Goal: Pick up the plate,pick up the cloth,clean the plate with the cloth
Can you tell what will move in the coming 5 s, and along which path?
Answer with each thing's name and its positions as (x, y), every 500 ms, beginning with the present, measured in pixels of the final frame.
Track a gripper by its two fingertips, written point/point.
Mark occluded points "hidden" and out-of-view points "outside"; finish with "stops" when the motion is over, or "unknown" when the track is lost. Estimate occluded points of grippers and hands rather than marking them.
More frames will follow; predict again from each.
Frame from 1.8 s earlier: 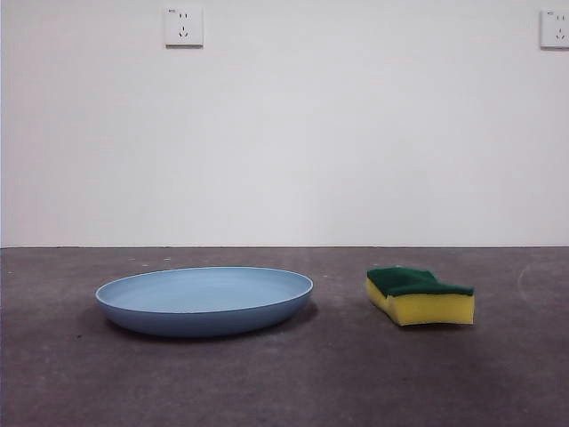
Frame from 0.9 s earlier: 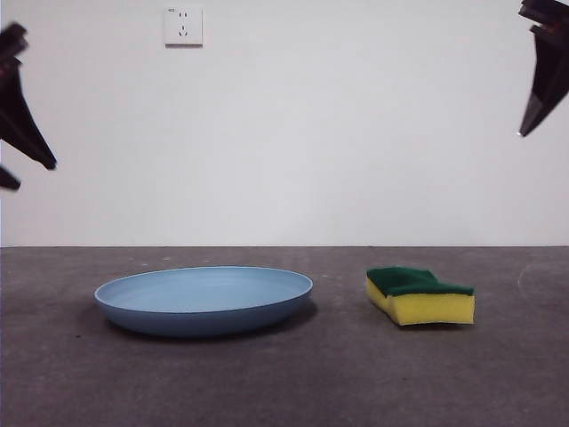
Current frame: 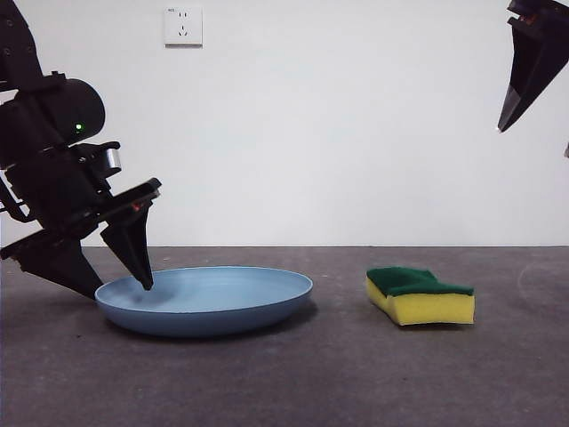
blue plate: (204, 301) (205, 289) (190, 121) (174, 118) (168, 166) (235, 204) (276, 224) (278, 220) (298, 205) (307, 190) (287, 205)
yellow and green sponge: (420, 296) (420, 296) (420, 296) (420, 300) (397, 246) (328, 212) (320, 218) (337, 216) (312, 218) (325, 187) (265, 136)
left gripper: (148, 287)/(105, 301) (133, 273)/(124, 271) (118, 106)/(109, 103) (102, 99)/(93, 96) (100, 139)/(91, 137) (161, 170)/(152, 167) (198, 185)/(190, 181) (198, 183)/(189, 180) (215, 169)/(206, 166) (220, 166)/(211, 164) (204, 179)/(195, 177)
right gripper: (501, 131)/(566, 156) (468, 118)/(530, 147) (385, 196)/(429, 205) (414, 275)/(429, 278) (399, 234)/(409, 235) (330, 198)/(340, 200) (320, 203)/(329, 205) (335, 205)/(345, 206) (313, 202)/(324, 204) (326, 174)/(336, 176) (267, 127)/(276, 130)

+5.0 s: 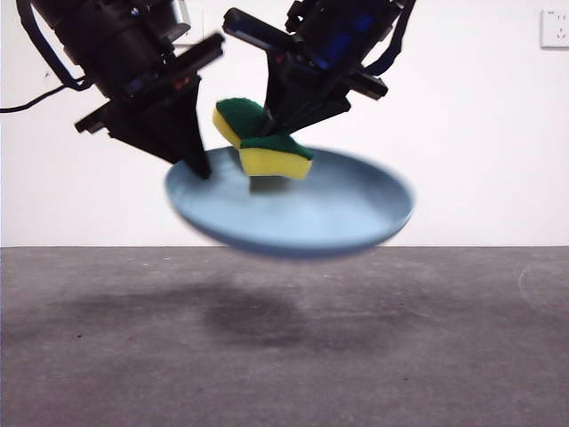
blue plate: (290, 202) (217, 282) (210, 301) stops
yellow and green sponge: (262, 141) (333, 18) (413, 38) (419, 202) (426, 298) (433, 296) stops
left gripper: (206, 176)/(197, 173) (150, 255)/(141, 253) (160, 276)/(121, 279) (149, 102)/(102, 121) (145, 0)/(88, 34) (145, 4)/(89, 37) (110, 25)/(98, 29) (68, 8)/(64, 13) (46, 75)/(43, 83) (31, 111)/(27, 119) outside
right gripper: (264, 133)/(273, 135) (338, 1)/(348, 4) (413, 26)/(423, 28) (419, 191)/(431, 191) (413, 286)/(463, 288) (397, 217)/(472, 223) (439, 29)/(448, 31) (493, 35)/(497, 41) (507, 100)/(510, 108) stops

